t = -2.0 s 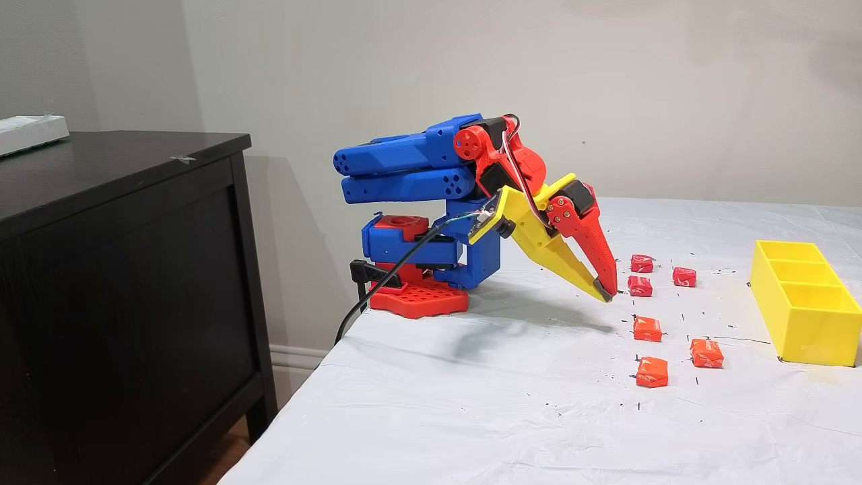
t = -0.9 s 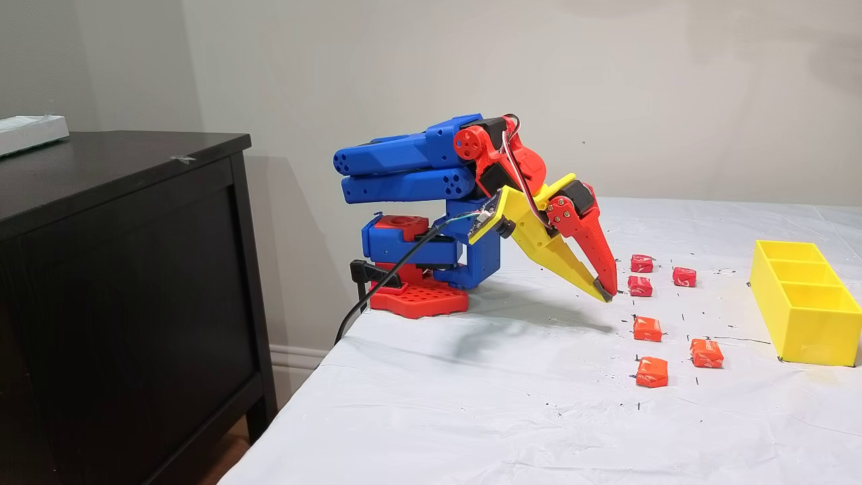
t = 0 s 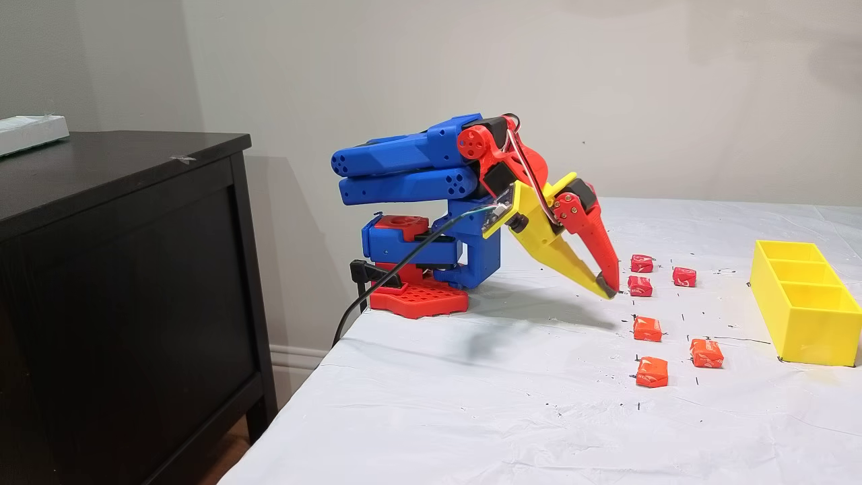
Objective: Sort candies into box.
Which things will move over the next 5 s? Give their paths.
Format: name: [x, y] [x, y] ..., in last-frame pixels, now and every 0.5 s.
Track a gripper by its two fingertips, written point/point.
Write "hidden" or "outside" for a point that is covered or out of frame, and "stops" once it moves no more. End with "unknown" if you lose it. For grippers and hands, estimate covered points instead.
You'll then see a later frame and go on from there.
red wrapped candy: [642, 264] [642, 264] [642, 264] [642, 264] [642, 264] [642, 264] [642, 264] [642, 264] [642, 264] [655, 250] [704, 213]
yellow and red gripper: [609, 298]/[616, 294] [616, 248]/[622, 243] [624, 205]/[630, 200] [634, 201]/[642, 198] [623, 212]/[634, 209] [620, 234]/[648, 233] [618, 247]/[674, 242] [615, 258]/[677, 251] [617, 268]/[675, 264] [637, 258]/[674, 254] [692, 223]/[715, 214]

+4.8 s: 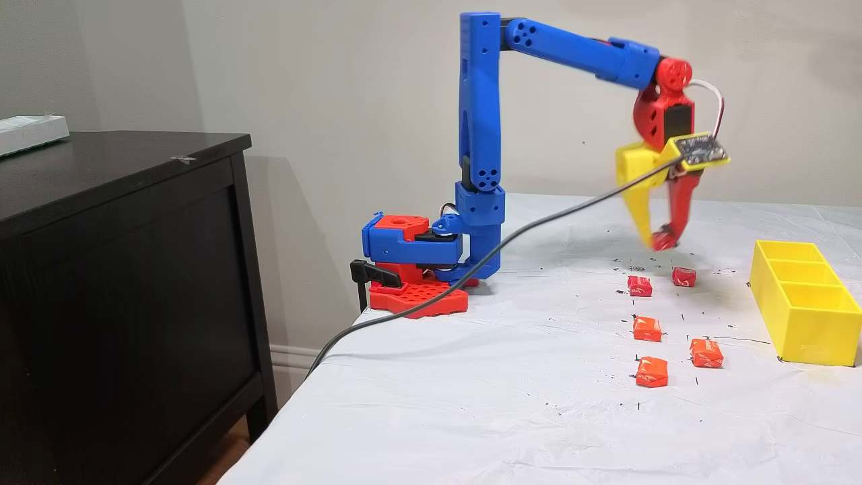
red wrapped candy: [664, 240] [755, 185] [779, 207] [784, 234] [783, 238] hidden hidden hidden hidden hidden hidden
yellow and red gripper: [651, 249]/[673, 244] [745, 196]/[768, 183] [769, 217]/[794, 206] [773, 244]/[800, 234] [770, 249]/[810, 234] [757, 242]/[800, 226] [726, 230]/[739, 227] [675, 244]/[717, 242] [664, 266]/[716, 265] [666, 280]/[719, 278] [671, 283]/[709, 279]

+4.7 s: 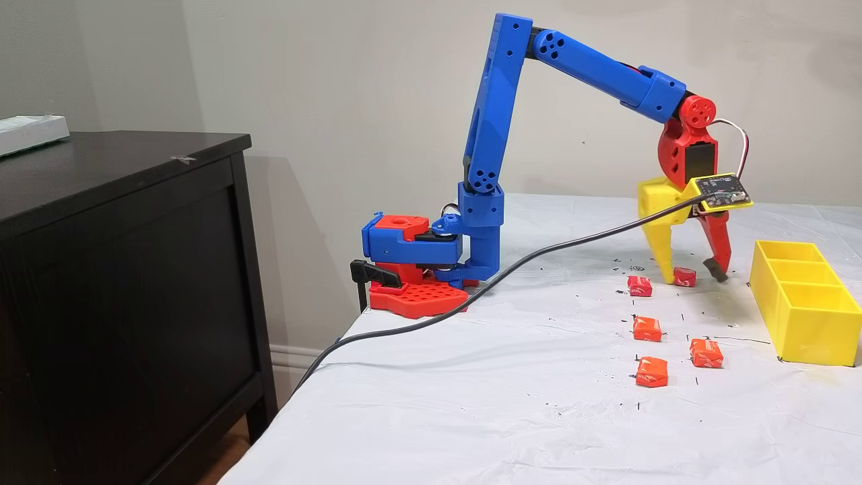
red wrapped candy: [684, 276] [690, 276] [707, 228] [767, 196] [787, 239] hidden hidden hidden hidden hidden hidden
yellow and red gripper: [669, 283]/[722, 280] [672, 283]/[700, 279] [694, 238]/[718, 232] [755, 207]/[781, 196] [774, 251]/[801, 242] [787, 262]/[833, 253] [788, 263]/[851, 249] [736, 246]/[770, 238] [665, 245]/[693, 243] [625, 270]/[689, 265] [623, 284]/[691, 279]

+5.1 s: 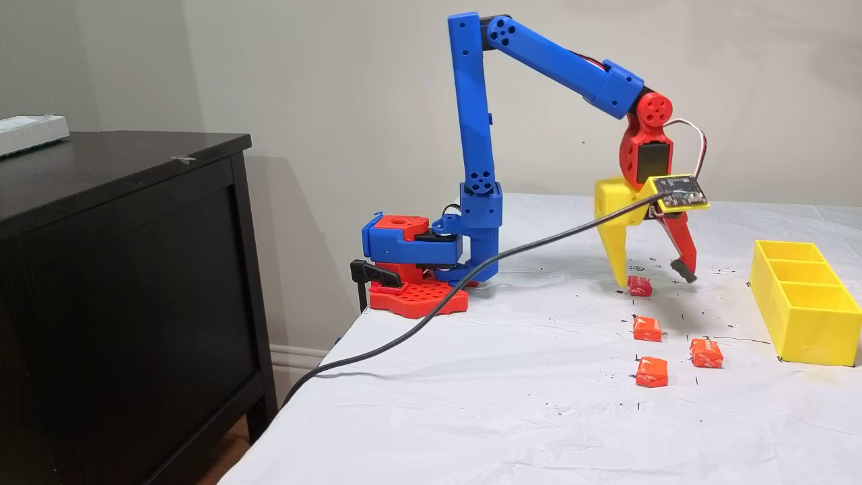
red wrapped candy: [640, 286] [641, 286] [657, 260] [726, 226] [771, 248] [810, 272] hidden hidden hidden hidden hidden
yellow and red gripper: [622, 287]/[691, 282] [626, 292]/[663, 292] [642, 268]/[669, 263] [712, 238]/[741, 226] [756, 261]/[787, 248] [795, 284]/[827, 272] [801, 292]/[861, 252] [780, 286]/[789, 283] [675, 278]/[683, 276] [647, 292]/[705, 291] [638, 307]/[703, 307]

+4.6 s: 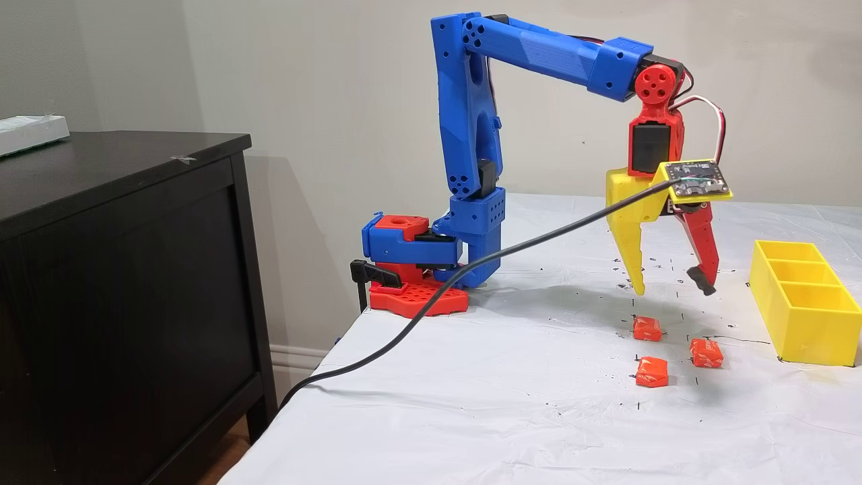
orange wrapped candy: [646, 329] [646, 329] [646, 329] [653, 313] [671, 274] [710, 241] [765, 212] [788, 218] [787, 229] hidden hidden
yellow and red gripper: [641, 295]/[710, 294] [637, 310]/[701, 310] [633, 324]/[693, 326] [638, 318]/[689, 319] [655, 281]/[690, 277] [696, 250]/[724, 240] [752, 221]/[780, 207] [776, 227]/[803, 213] [773, 238]/[813, 220] [770, 234]/[814, 212] [761, 222]/[770, 217]

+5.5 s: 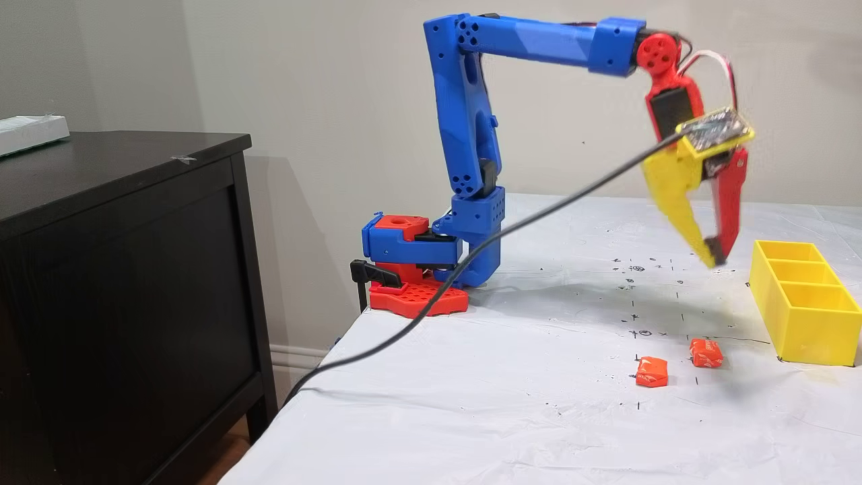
orange wrapped candy: [706, 353] [706, 353] [706, 353] [706, 353] [710, 349] [726, 302] [766, 237] [789, 230] [794, 254] [797, 252] hidden
yellow and red gripper: [711, 267]/[721, 264] [683, 312]/[733, 310] [680, 338]/[752, 338] [688, 356]/[758, 360] [692, 357]/[724, 356] [711, 313]/[741, 306] [753, 248]/[783, 236] [778, 242]/[806, 229] [782, 266]/[810, 254] [783, 262]/[831, 244] [781, 260]/[857, 233]

